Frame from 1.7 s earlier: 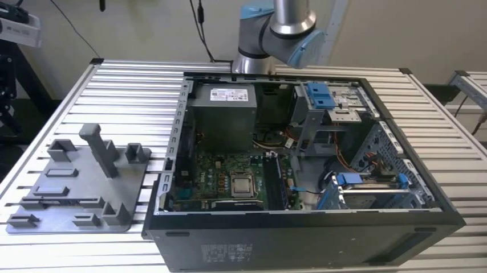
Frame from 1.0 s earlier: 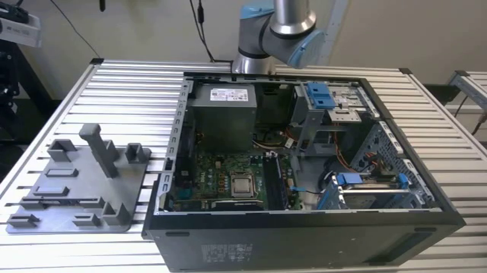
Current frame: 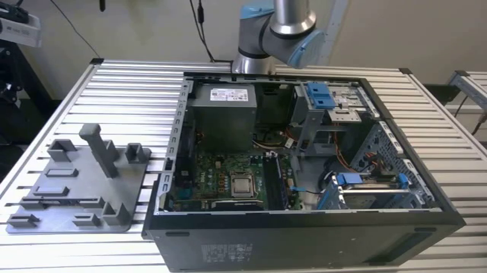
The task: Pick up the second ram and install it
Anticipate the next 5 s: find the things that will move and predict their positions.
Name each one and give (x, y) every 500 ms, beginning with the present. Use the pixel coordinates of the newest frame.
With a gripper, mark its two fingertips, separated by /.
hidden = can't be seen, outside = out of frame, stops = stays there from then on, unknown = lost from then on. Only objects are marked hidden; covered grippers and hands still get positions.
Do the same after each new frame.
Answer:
gripper: (18, 126)/(3, 144) (18, 126)/(3, 144) (19, 123)/(5, 142) (20, 124)/(6, 143) (21, 127)/(8, 146) (22, 127)/(8, 146) (23, 130)/(10, 149) (26, 133)/(13, 152) (28, 136)/(15, 155) (29, 138)/(17, 157) (29, 140)/(17, 159)

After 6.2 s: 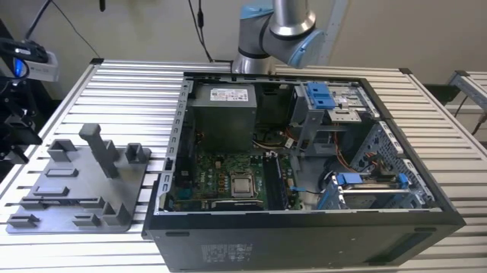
gripper: (33, 145)/(21, 164) (34, 147)/(23, 166) (35, 149)/(24, 167) (37, 151)/(26, 170) (39, 153)/(28, 172) (41, 156)/(30, 174) (43, 158)/(33, 177) (44, 161)/(35, 179) (45, 162)/(35, 180) (46, 164)/(36, 182) (47, 167)/(38, 185)

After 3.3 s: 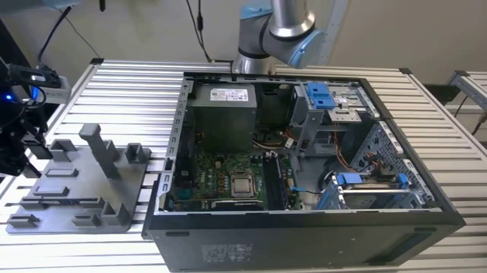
gripper: (44, 160)/(34, 178) (45, 162)/(35, 180) (45, 164)/(36, 182) (46, 166)/(37, 184) (48, 168)/(39, 186) (49, 171)/(41, 189) (51, 175)/(42, 192) (52, 179)/(44, 197) (54, 182)/(46, 200) (56, 185)/(48, 203) (57, 188)/(49, 205)

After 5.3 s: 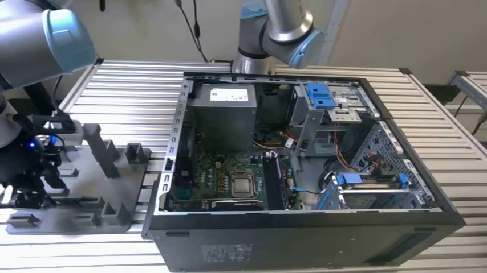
gripper: (58, 189)/(50, 207) (59, 192)/(52, 210) (60, 193)/(52, 210) (60, 193)/(52, 210) (59, 197)/(54, 207) (58, 199)/(55, 205) stops

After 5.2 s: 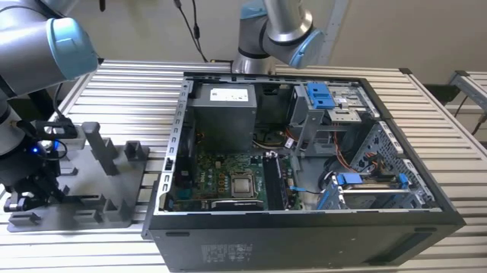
RAM stick: (62, 199) (61, 198) (60, 196) (58, 194) (56, 192) (54, 190) (53, 188) (52, 186) (50, 185) (49, 183) (47, 181)
gripper: (57, 201)/(56, 203) (56, 200)/(56, 202) (55, 198)/(54, 200) (52, 196)/(52, 198) (50, 194)/(49, 196) (48, 192)/(47, 194) (46, 189)/(45, 191) (45, 188)/(44, 190) (44, 186)/(42, 189) (42, 184)/(40, 186) (39, 182)/(38, 185)

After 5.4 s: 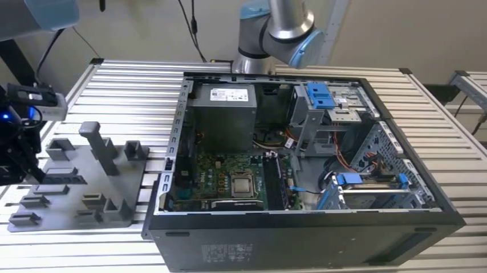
RAM stick: (46, 180) (45, 179) (45, 178) (44, 177) (44, 175) (43, 173) (42, 172) (41, 170) (39, 168) (38, 165) (36, 163)
gripper: (37, 181)/(35, 183) (36, 180)/(35, 182) (36, 179)/(35, 181) (37, 177)/(35, 179) (36, 176)/(35, 178) (35, 174)/(34, 176) (34, 172)/(33, 175) (33, 170)/(31, 173) (30, 168)/(29, 170) (28, 166)/(27, 168) (26, 163)/(25, 165)

